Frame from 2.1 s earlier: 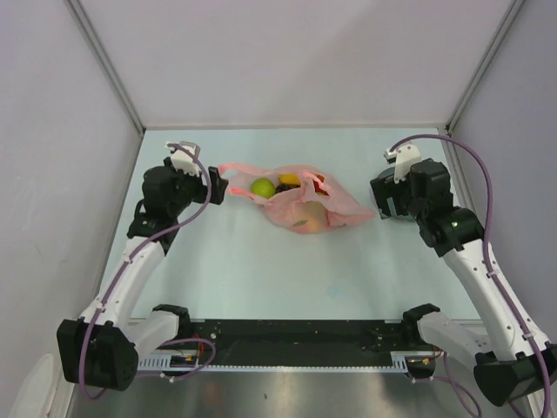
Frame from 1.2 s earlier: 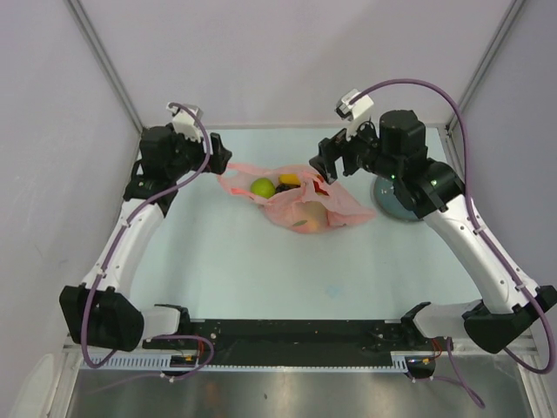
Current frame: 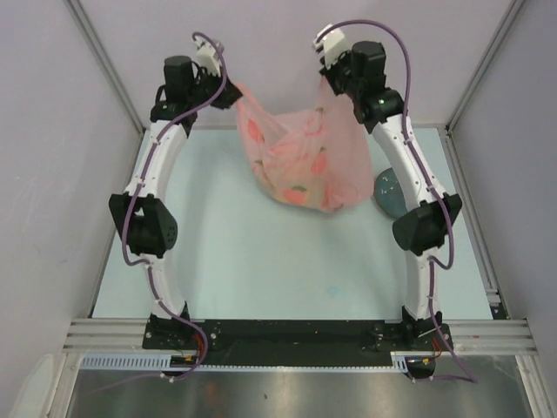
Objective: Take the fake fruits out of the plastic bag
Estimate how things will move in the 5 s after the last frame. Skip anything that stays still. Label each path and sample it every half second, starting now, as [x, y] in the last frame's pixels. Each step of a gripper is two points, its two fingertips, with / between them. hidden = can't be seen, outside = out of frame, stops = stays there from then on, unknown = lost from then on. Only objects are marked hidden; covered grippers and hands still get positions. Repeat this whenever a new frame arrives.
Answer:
pink plastic bag: [306, 152] [288, 125] [288, 153] stops
dark blue plate: [406, 193] [406, 193] [406, 193] [406, 193] [406, 193] [388, 192] [345, 221] [299, 263] [280, 287] [272, 291] [274, 274]
green apple: hidden [251, 123] [258, 164] [258, 165] [256, 161] stops
green pear: hidden [260, 111] hidden [288, 153] stops
slender yellow fruit: hidden [273, 125] [276, 164] stops
robot's left gripper: [243, 92]/[243, 92] [244, 102]/[244, 102] [251, 159]/[251, 159] [244, 162]/[254, 166] [243, 178]/[251, 181] [237, 177]/[245, 181] [235, 170]/[243, 174] [231, 171]/[240, 175] [226, 177]/[236, 181] stops
robot's right gripper: [328, 70]/[328, 70] [343, 97]/[343, 97] [363, 169]/[388, 160] [425, 200]/[445, 215] [427, 204]/[436, 217] [412, 200]/[412, 200] [364, 225]/[364, 225] [324, 251]/[324, 251] [302, 266]/[302, 266] [292, 269]/[292, 269] [292, 254]/[297, 250]

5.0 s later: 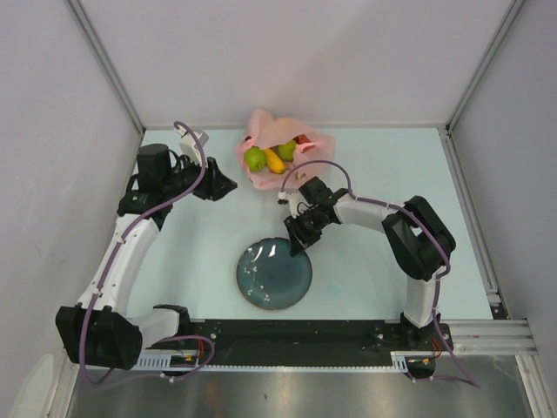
pink plastic bag: [285, 151] [285, 150] [286, 150] [291, 163] [279, 186] stops
green apple: [255, 159] [255, 158] [257, 156] [264, 170] [259, 205] [259, 207] [259, 208] hidden [259, 203] stops
green pear: [287, 151] [287, 150] [286, 149] [290, 159] hidden hidden hidden hidden [293, 190] stops
yellow-orange mango: hidden hidden [273, 143] [278, 156] [278, 185] hidden hidden [274, 180] stops
slender yellow fruit: [273, 160] [273, 159] [272, 158] [285, 173] [273, 195] [274, 199] [274, 201] [273, 194] stops
dark grape bunch: [249, 144] [249, 144] [256, 145] [250, 166] [248, 200] [248, 203] [249, 201] [252, 191] stops
robot's left gripper: [224, 179]/[236, 184] [222, 157]/[241, 166] [246, 139]/[250, 141] [242, 163]/[242, 163] [240, 189]/[240, 189] [237, 189]/[237, 189] [238, 186]/[238, 186] stops
robot's right gripper: [292, 254]/[297, 250] [286, 217]/[297, 205] [286, 179]/[296, 174] [308, 204]/[319, 196] [282, 201]/[294, 190] [279, 201]/[289, 194] [281, 224]/[291, 212] [274, 193]/[284, 184] [273, 186]/[284, 176] [269, 188]/[284, 170] [279, 183]/[280, 181]

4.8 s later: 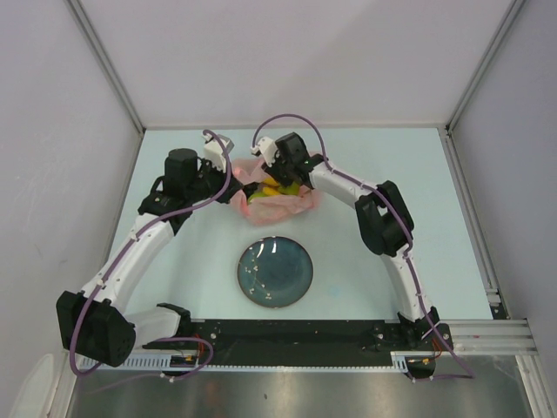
green apple: [259, 203] [259, 203] [259, 205] [259, 207] [259, 208] [261, 207] [260, 206] [277, 183] [275, 239] [270, 258] [266, 267]
yellow-orange mango: [274, 182] [273, 184] hidden hidden hidden [285, 176] [285, 176] hidden [282, 185] stops
slender yellow fruit: [274, 192] [275, 194] [277, 198] [281, 202] [283, 205] [283, 204] [283, 204] [283, 203] [278, 195] hidden hidden
dark grape bunch: [251, 189] [252, 189] [248, 196] [246, 199] hidden hidden hidden [247, 199] stops
robot's left gripper: [242, 184]/[242, 184] [242, 183]/[242, 183] [240, 200]/[240, 200] [239, 199]/[239, 199] [238, 198]/[238, 198] [238, 198]/[238, 198] [237, 194]/[237, 194] [237, 194]/[237, 194] [237, 194]/[237, 194] [236, 193]/[236, 193] [234, 198]/[234, 198]
robot's right gripper: [276, 181]/[279, 176] [283, 191]/[287, 185] [286, 210]/[292, 201] [260, 206]/[273, 187] [255, 218]/[269, 198] [250, 211]/[264, 192] [251, 212]/[262, 196] [268, 190]/[279, 175] [267, 244]/[273, 234] [259, 264]/[271, 258] [253, 273]/[265, 267]

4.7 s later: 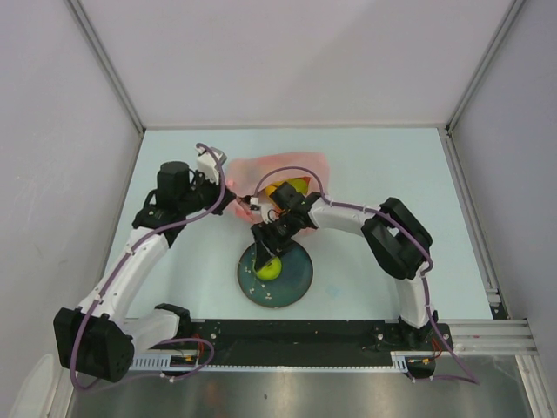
pink plastic bag: [278, 192] [278, 192] [278, 192] [278, 192] [278, 192] [277, 189] [278, 185] [281, 185] stops
dark grape bunch: [246, 200] [246, 201] [246, 201] [246, 201] [247, 198] [249, 189] [251, 185] [251, 190] stops
red fruit: hidden hidden [301, 178] [302, 178] [302, 178] hidden [270, 164] [278, 166] [282, 168] [275, 169] hidden
robot's left gripper: [235, 195]/[235, 195] [233, 198]/[233, 198] [233, 198]/[233, 198] [232, 193]/[232, 193] [232, 193]/[232, 193] [232, 165]/[232, 165] [235, 181]/[235, 181] [240, 183]/[240, 183] stops
robot's right gripper: [257, 269]/[269, 263] [250, 272]/[263, 267] [247, 269]/[263, 262] [246, 259]/[262, 249] [254, 235]/[268, 223] [271, 197]/[288, 184] [288, 185]/[305, 169] [317, 192]/[334, 171] [284, 182]/[293, 165] [291, 193]/[299, 174] [294, 202]/[301, 184]

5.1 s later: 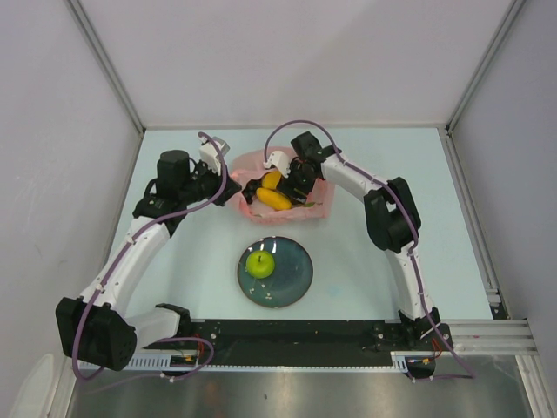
green apple: [260, 264] [260, 264] [260, 264] [260, 264] [262, 268] [260, 272] [256, 275] stops
green pear: [295, 193] [294, 186] [292, 204] [287, 242] [282, 251] [275, 252] [268, 253] stops
red fruit: hidden [276, 168] [279, 171] [290, 169] [292, 169] [293, 170] [295, 172] [296, 172] hidden hidden [275, 169]
robot's right gripper: [294, 202]/[300, 185] [291, 196]/[298, 179] [291, 206]/[299, 187] [289, 254]/[295, 236] [278, 258]/[287, 244] [271, 263]/[280, 248] [264, 260]/[273, 244] [262, 262]/[272, 241] [267, 246]/[278, 227] [272, 183]/[287, 172] [290, 186]/[302, 179]

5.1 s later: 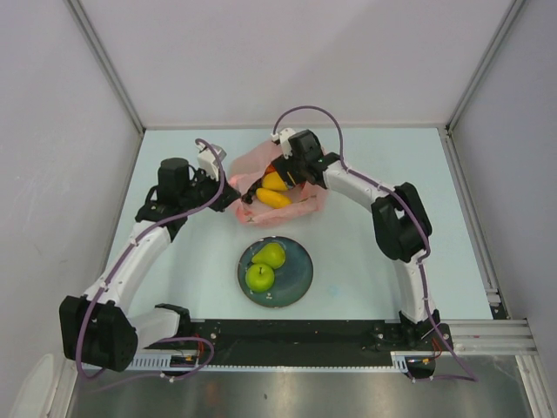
green pear: [270, 255] [270, 255] [270, 255] [270, 255] [270, 255] [270, 255] [270, 255] [262, 260] stops
yellow-orange mango: [278, 181] [278, 183] [278, 184] [283, 182] [291, 201] [299, 228] [295, 243] [287, 251] [286, 255] stops
robot's right gripper: [287, 181]/[304, 168] [277, 190]/[289, 170] [280, 192]/[288, 176] [279, 184]/[288, 167] [292, 215]/[300, 198] [299, 248]/[310, 236] [289, 248]/[302, 246] [283, 257]/[296, 256] [278, 255]/[295, 254] [280, 250]/[297, 249] [286, 194]/[301, 185]

